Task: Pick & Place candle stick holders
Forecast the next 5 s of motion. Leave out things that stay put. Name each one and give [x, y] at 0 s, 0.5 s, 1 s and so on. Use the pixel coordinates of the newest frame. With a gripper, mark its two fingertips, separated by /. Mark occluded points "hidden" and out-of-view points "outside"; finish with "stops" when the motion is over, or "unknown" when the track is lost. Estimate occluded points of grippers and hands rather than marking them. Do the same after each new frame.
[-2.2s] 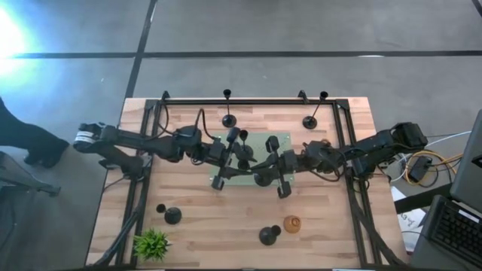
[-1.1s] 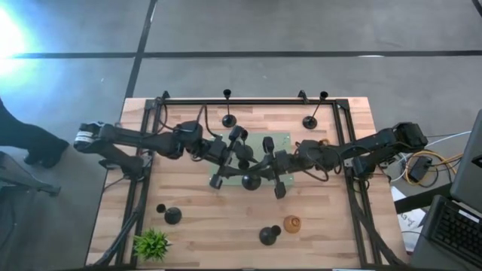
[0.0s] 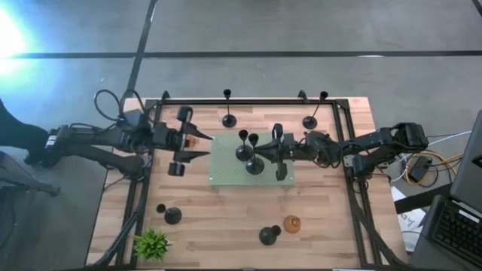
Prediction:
robot's left gripper: [209, 138]/[207, 151] [199, 134]/[198, 148] [201, 135]/[199, 148] [201, 135]/[199, 149] [204, 136]/[202, 150] [207, 137]/[205, 150] [206, 137]/[205, 150] [206, 137]/[205, 150] [207, 137]/[205, 151] [208, 141]/[205, 154] [210, 141]/[209, 151]
robot's right gripper: [254, 149]/[254, 149] [252, 149]/[252, 149] [251, 148]/[251, 148] [252, 147]/[252, 147] [252, 146]/[252, 146] [252, 148]/[252, 148] [251, 151]/[251, 147] [251, 155]/[251, 144] [256, 157]/[256, 143] [272, 161]/[272, 151] [270, 164]/[270, 162]

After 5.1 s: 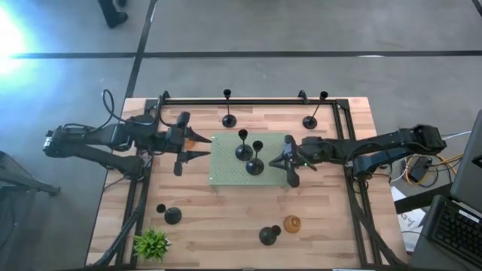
robot's left gripper: [210, 141]/[209, 151] [210, 141]/[209, 151] [210, 141]/[209, 151] [210, 141]/[209, 152] [210, 141]/[209, 151] [191, 151]/[193, 158] [161, 172]/[165, 178] [150, 205]/[153, 212] [162, 211]/[162, 218] [160, 216]/[159, 223] [160, 209]/[160, 216]
robot's right gripper: [269, 164]/[269, 164] [264, 166]/[264, 166] [263, 166]/[263, 166] [264, 167]/[264, 167] [263, 167]/[263, 167] [278, 160]/[278, 160] [284, 153]/[284, 152] [283, 154]/[283, 153] [281, 151]/[281, 151] [281, 149]/[281, 149] [280, 146]/[280, 146]

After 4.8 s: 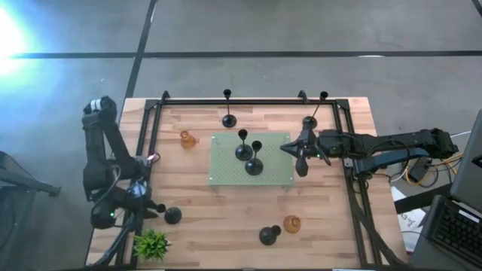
black candlestick holder: [169, 214] [169, 214] [169, 214] [169, 214] [174, 206] [179, 198] [188, 192] [212, 196] [229, 208] [238, 212] [240, 215]
robot's left gripper: [157, 212]/[157, 219] [162, 212]/[161, 219] [166, 210]/[165, 218] [167, 211]/[166, 217] [171, 212]/[171, 213] [168, 200]/[168, 201] [189, 187]/[189, 188] [214, 191]/[214, 192] [231, 203]/[231, 204] [241, 208]/[241, 210] [242, 217]/[242, 218]
robot's right gripper: [280, 148]/[280, 148] [280, 146]/[280, 146] [280, 146]/[280, 146] [280, 146]/[280, 146] [279, 145]/[280, 145] [280, 146]/[280, 146] [286, 161]/[286, 161] [286, 194]/[286, 194] [269, 207]/[268, 204] [254, 221]/[250, 210] [245, 214]/[243, 204]

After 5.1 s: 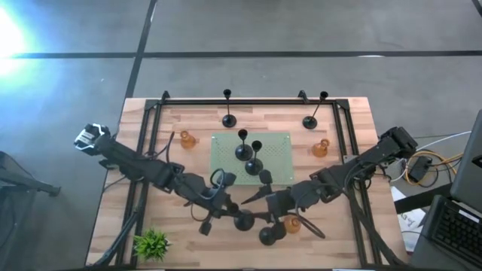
black candlestick holder: [240, 216] [244, 212] [246, 211] [249, 214] [247, 208] [247, 201] [268, 185] [279, 169] [281, 154] [277, 146] [270, 146]
robot's left gripper: [243, 215]/[242, 216] [246, 210]/[246, 211] [248, 207]/[248, 208] [251, 212]/[250, 213] [252, 209]/[250, 213] [252, 206]/[244, 218] [231, 183]/[226, 198] [213, 166]/[210, 181] [211, 159]/[209, 175] [202, 150]/[201, 166] [199, 149]/[199, 164]
robot's right gripper: [244, 214]/[242, 204] [243, 211]/[242, 204] [242, 208]/[241, 202] [242, 206]/[242, 206] [241, 204]/[241, 204] [243, 202]/[243, 202] [264, 188]/[264, 188] [293, 155]/[293, 155] [290, 142]/[290, 142] [278, 140]/[278, 140] [270, 139]/[270, 139]

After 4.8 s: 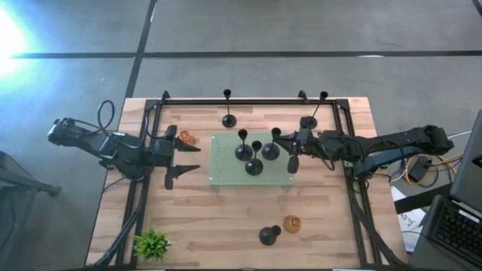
robot's right gripper: [273, 139]/[273, 139] [268, 140]/[268, 140] [268, 140]/[268, 140] [264, 141]/[264, 141] [266, 139]/[266, 139] [266, 141]/[266, 141] [262, 140]/[262, 140] stops

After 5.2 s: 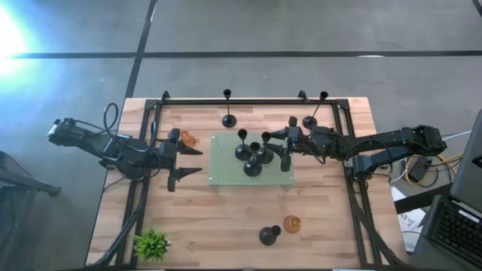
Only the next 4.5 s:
robot's right gripper: [263, 143]/[265, 135] [263, 143]/[265, 135] [264, 141]/[264, 139] [264, 139]/[264, 138] [261, 141]/[261, 140] [260, 140]/[260, 139] [256, 139]/[256, 139] [257, 139]/[258, 138] [257, 140]/[257, 140] [254, 141]/[254, 140]

